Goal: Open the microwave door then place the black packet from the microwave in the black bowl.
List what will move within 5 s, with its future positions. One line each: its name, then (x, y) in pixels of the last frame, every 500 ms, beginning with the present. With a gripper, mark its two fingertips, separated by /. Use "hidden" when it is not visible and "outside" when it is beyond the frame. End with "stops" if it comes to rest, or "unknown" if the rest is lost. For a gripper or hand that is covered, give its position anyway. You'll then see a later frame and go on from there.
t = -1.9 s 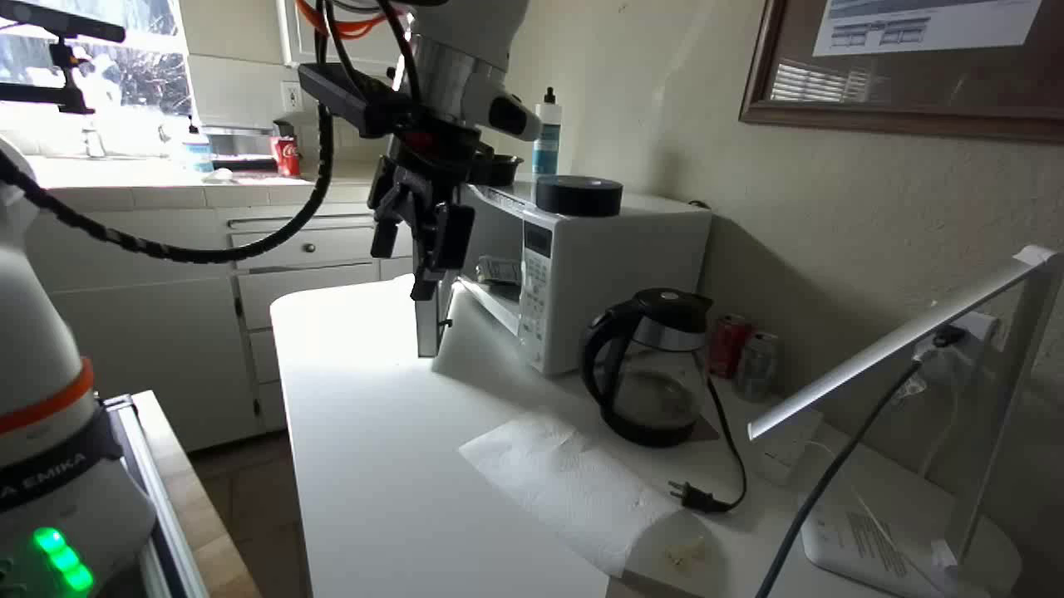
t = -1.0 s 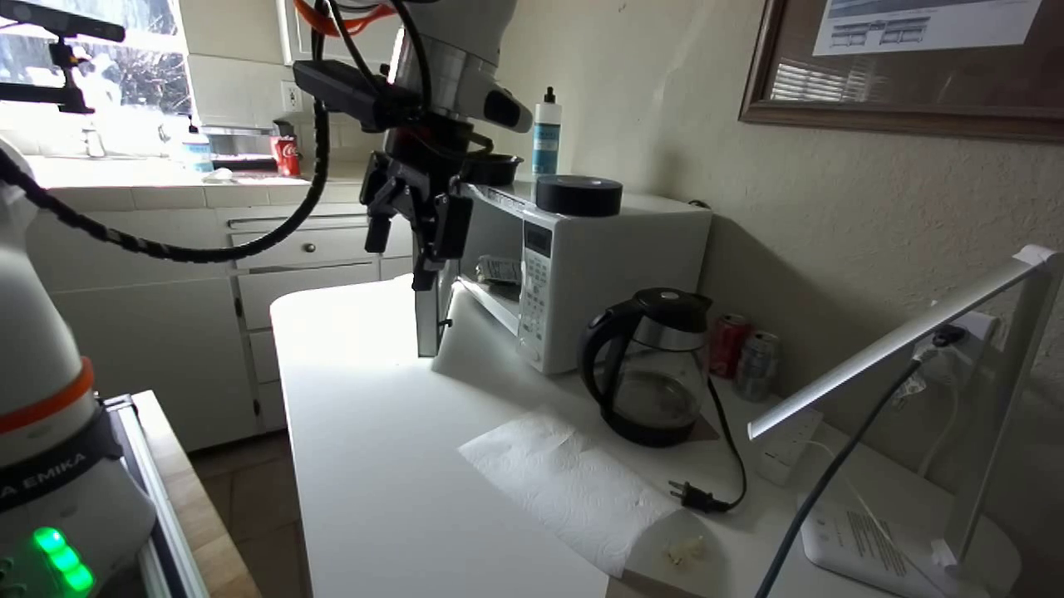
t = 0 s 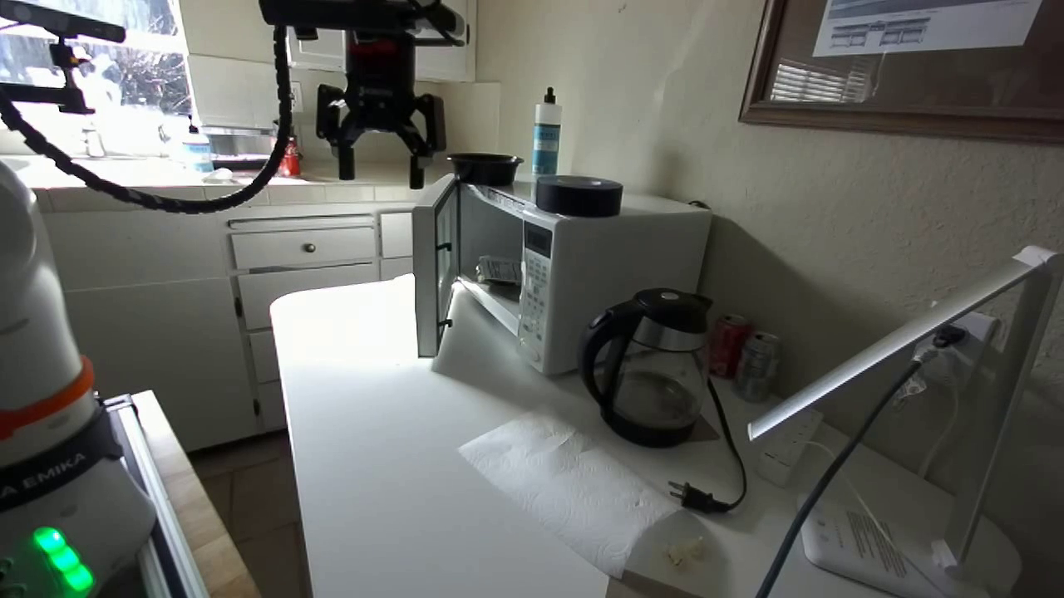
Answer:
microwave door: (436, 266) (436, 266) (436, 266) (436, 266) (431, 265) (405, 260) (382, 254) (373, 246) (363, 239) stops
gripper: (417, 189)/(352, 182) (450, 168)/(389, 170) (434, 181)/(380, 181) (441, 196)/(389, 194) (443, 212)/(391, 208) (385, 200)/(332, 188) (395, 181)/(342, 169) (443, 205)/(395, 212) (444, 210)/(397, 219) (445, 201)/(402, 216) (465, 204)/(426, 227)

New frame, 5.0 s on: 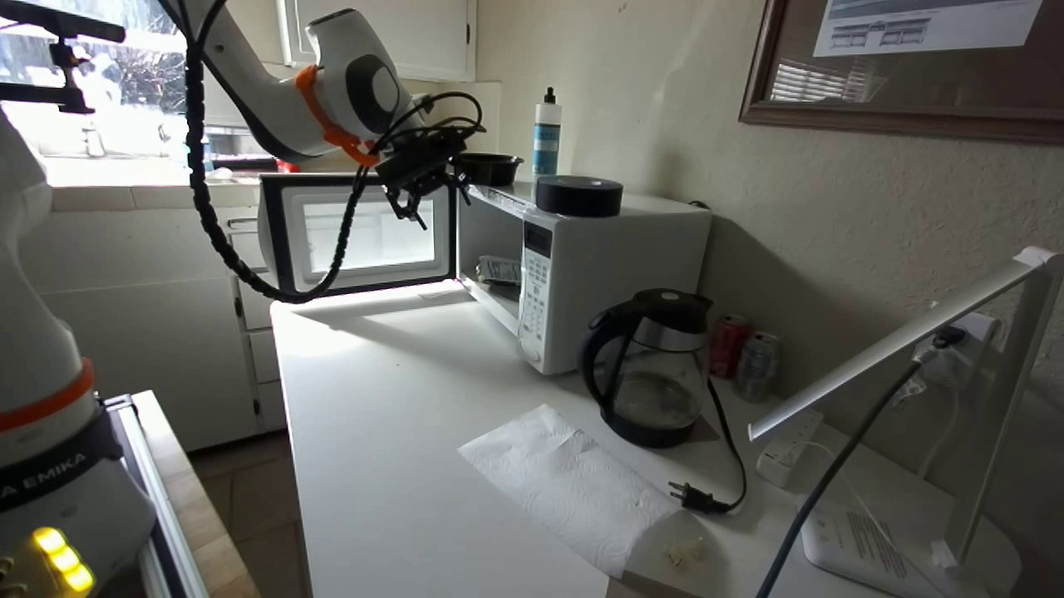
gripper: (465, 204)/(426, 227) (467, 198)/(429, 223) (445, 188)/(411, 217) (443, 182)/(421, 219) (445, 183)/(424, 221) (430, 186)/(410, 224) (449, 211)/(428, 248) (456, 244)/(437, 277) (470, 240)/(452, 273) (481, 229)/(469, 260) (484, 236)/(474, 262)

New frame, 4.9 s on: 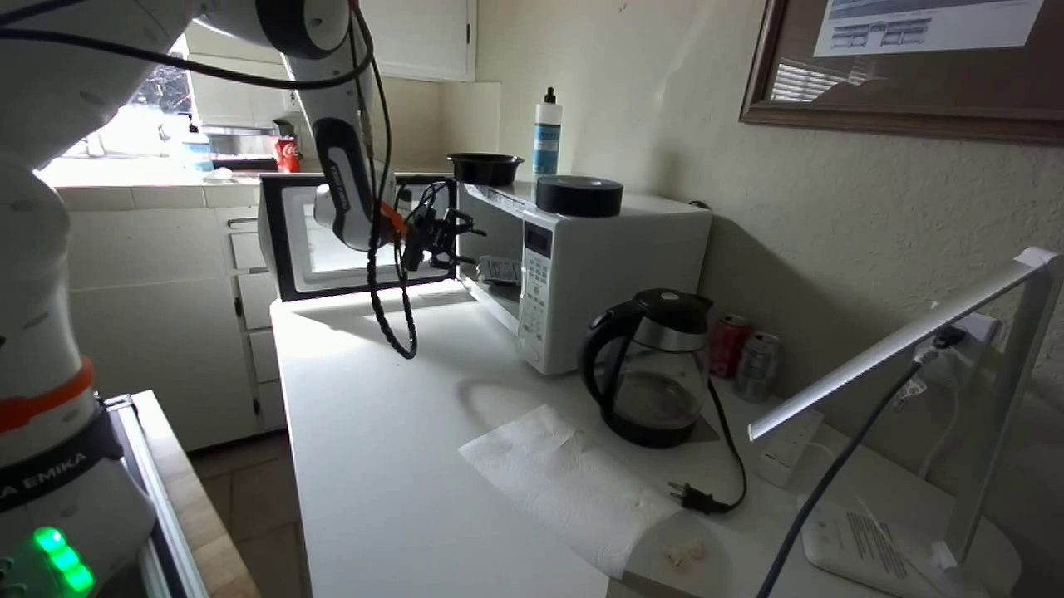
black packet: (502, 271) (502, 271) (502, 271) (501, 273) (495, 271) (476, 267) (445, 252) (414, 237) (414, 227) (414, 160) (413, 106)
gripper: (484, 232)/(474, 258) (487, 243)/(478, 268) (489, 247)/(485, 258) (488, 258)/(488, 258) (482, 252)/(482, 252) (469, 246)/(468, 246) (449, 223)/(449, 224) (412, 201)/(412, 202) (419, 186)/(418, 186) (410, 138)/(409, 138) (417, 59)/(416, 60)

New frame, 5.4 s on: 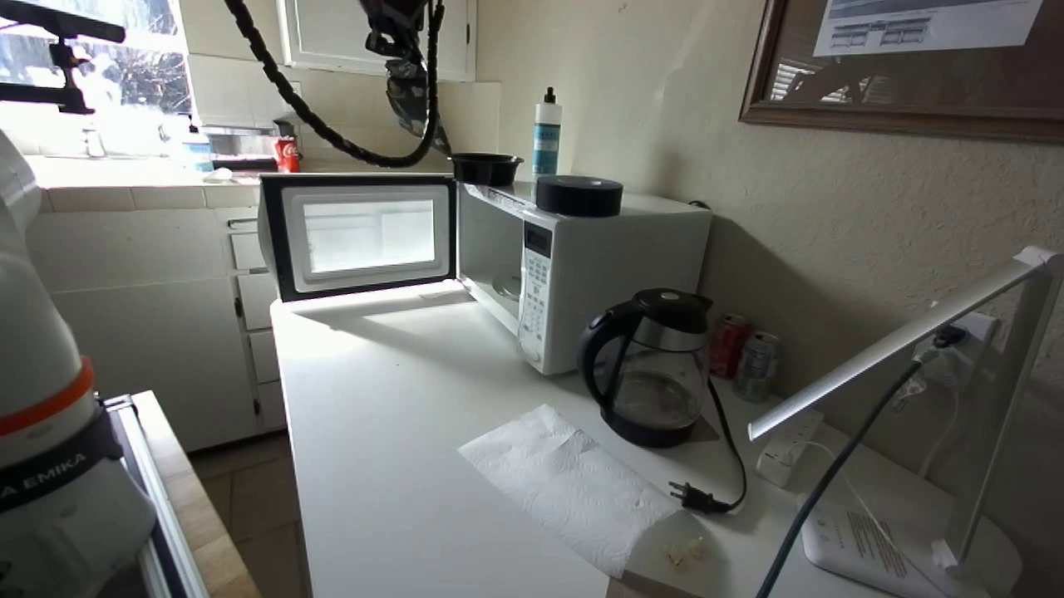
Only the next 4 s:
black packet: (414, 103) (431, 92) (447, 99) (464, 114) (476, 134) (486, 147) stops
gripper: (417, 63)/(417, 64) (431, 52)/(431, 52) (446, 63)/(446, 64) (464, 59)/(464, 59) (474, 103)/(474, 103) (480, 121)/(480, 122) (484, 133)/(484, 133) (484, 122)/(482, 138) (475, 89)/(466, 128)

